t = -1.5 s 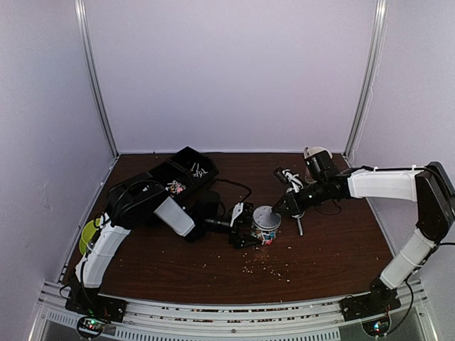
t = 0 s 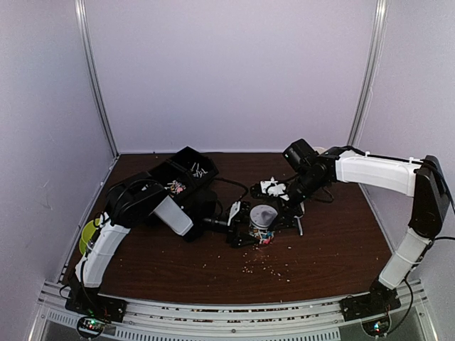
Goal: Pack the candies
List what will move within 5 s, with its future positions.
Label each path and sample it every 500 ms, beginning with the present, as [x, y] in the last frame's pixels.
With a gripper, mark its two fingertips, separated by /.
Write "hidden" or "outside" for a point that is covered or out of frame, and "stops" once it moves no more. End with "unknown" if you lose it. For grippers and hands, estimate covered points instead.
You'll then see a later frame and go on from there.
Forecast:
robot's right gripper: [269, 229]/[265, 203] [264, 227]/[261, 202] [263, 226]/[261, 201] [263, 226]/[262, 203] [263, 226]/[262, 206] [260, 224]/[264, 204] [258, 220]/[269, 202] [254, 219]/[266, 202] [251, 222]/[261, 204] stops

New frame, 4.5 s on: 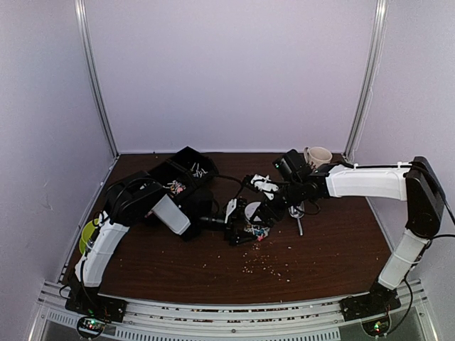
lidded clear candy jar: [257, 222] [257, 221] [256, 220] [255, 214] [255, 195] [255, 178] stops
robot's left gripper: [257, 218]/[257, 238] [257, 219]/[257, 239] [253, 215]/[255, 237] [239, 211]/[247, 231] [226, 205]/[239, 223] [213, 187]/[231, 203] [190, 177]/[213, 191] [152, 176]/[180, 186] [114, 175]/[145, 181] [85, 188]/[115, 190] [82, 193]/[112, 196]
robot's right gripper: [250, 222]/[261, 205] [249, 221]/[262, 205] [248, 220]/[262, 204] [248, 213]/[264, 198] [246, 190]/[263, 179] [247, 170]/[266, 161] [249, 162]/[270, 153] [284, 156]/[309, 149] [324, 177]/[351, 171] [349, 183]/[378, 179] [351, 186]/[379, 182]

